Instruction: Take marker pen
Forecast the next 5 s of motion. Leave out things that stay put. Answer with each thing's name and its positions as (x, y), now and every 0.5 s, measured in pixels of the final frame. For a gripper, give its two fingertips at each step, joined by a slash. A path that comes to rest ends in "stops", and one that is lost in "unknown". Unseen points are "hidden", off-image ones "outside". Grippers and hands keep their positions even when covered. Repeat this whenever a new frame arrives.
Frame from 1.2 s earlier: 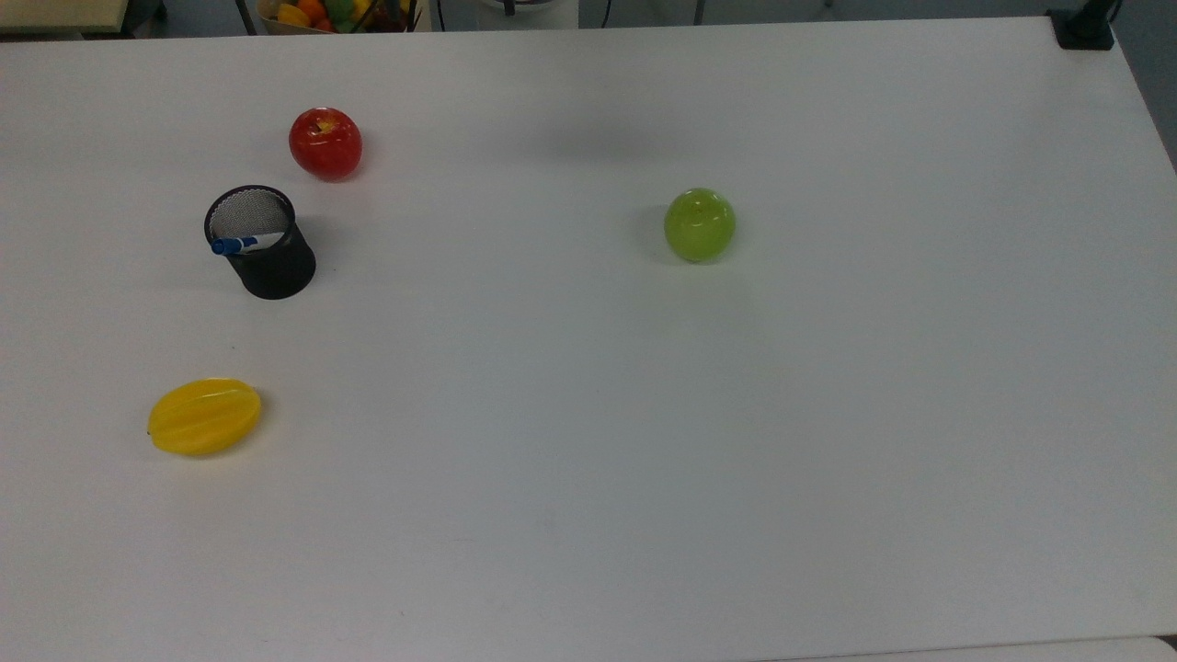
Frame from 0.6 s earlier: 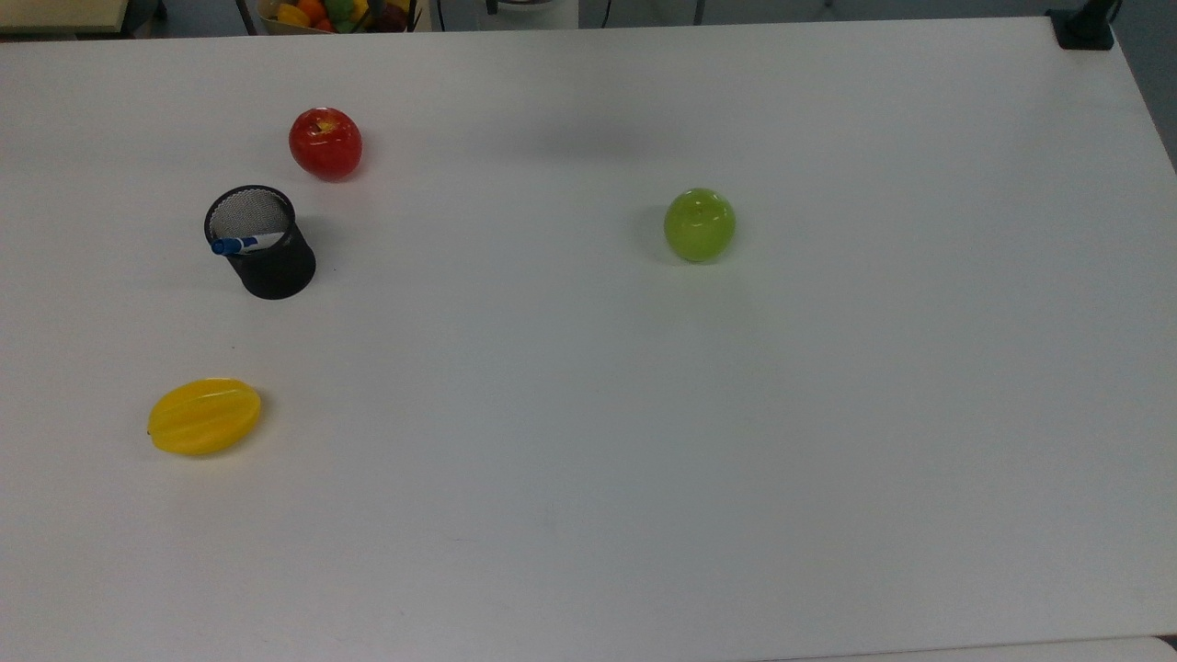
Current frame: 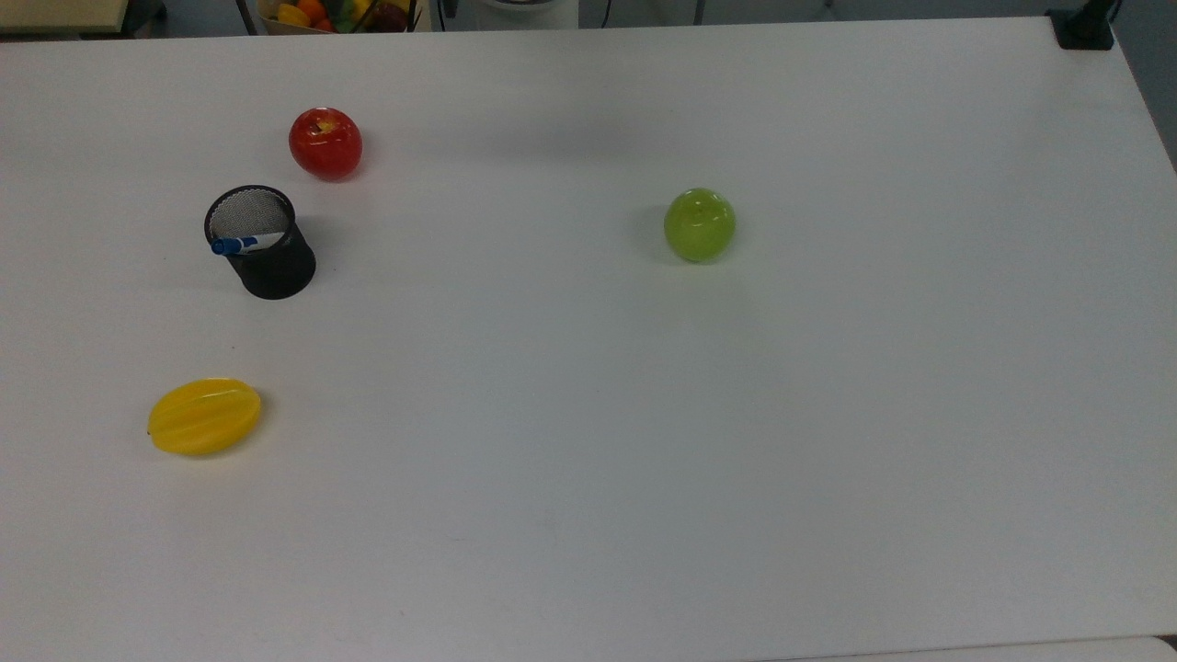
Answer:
blue and white marker pen: (252, 243) (252, 243) (252, 243) (252, 243) (252, 243) (252, 243) (251, 243) (241, 241) (213, 224) (173, 175) (228, 142)
gripper: (342, 10)/(447, 12) (270, 52)/(373, 62) (193, 92)/(291, 113) (178, 151)/(259, 173) (193, 201)/(257, 220) (197, 225)/(253, 241) (193, 246)/(243, 260) (208, 254)/(224, 259) (187, 241)/(204, 246) (113, 168)/(132, 175) (169, 125)/(188, 130)

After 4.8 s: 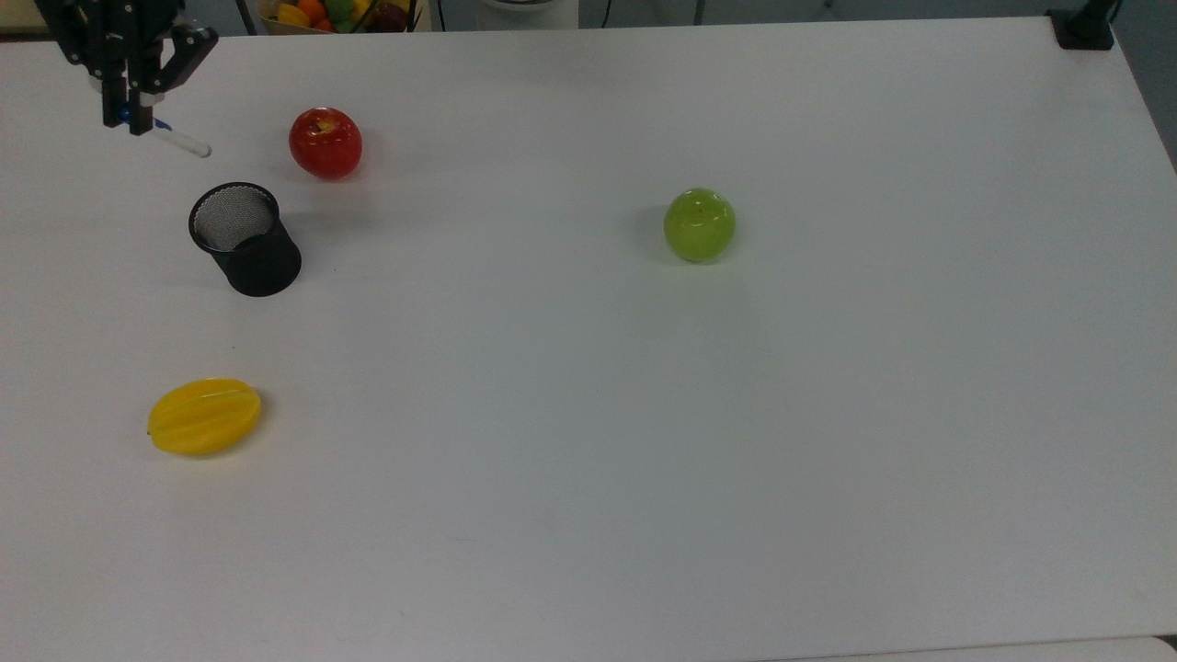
blue and white marker pen: (165, 132) (331, 157) (482, 202) (539, 246) (571, 275) (605, 301) (612, 314) stops
gripper: (117, 124)/(136, 130) (295, 150)/(314, 152) (458, 219)/(476, 221) (532, 278)/(548, 278) (566, 313)/(582, 313) (589, 339)/(624, 337) (559, 332)/(646, 327) (511, 230)/(606, 229) (456, 68)/(555, 73) outside (380, 9)/(481, 15)

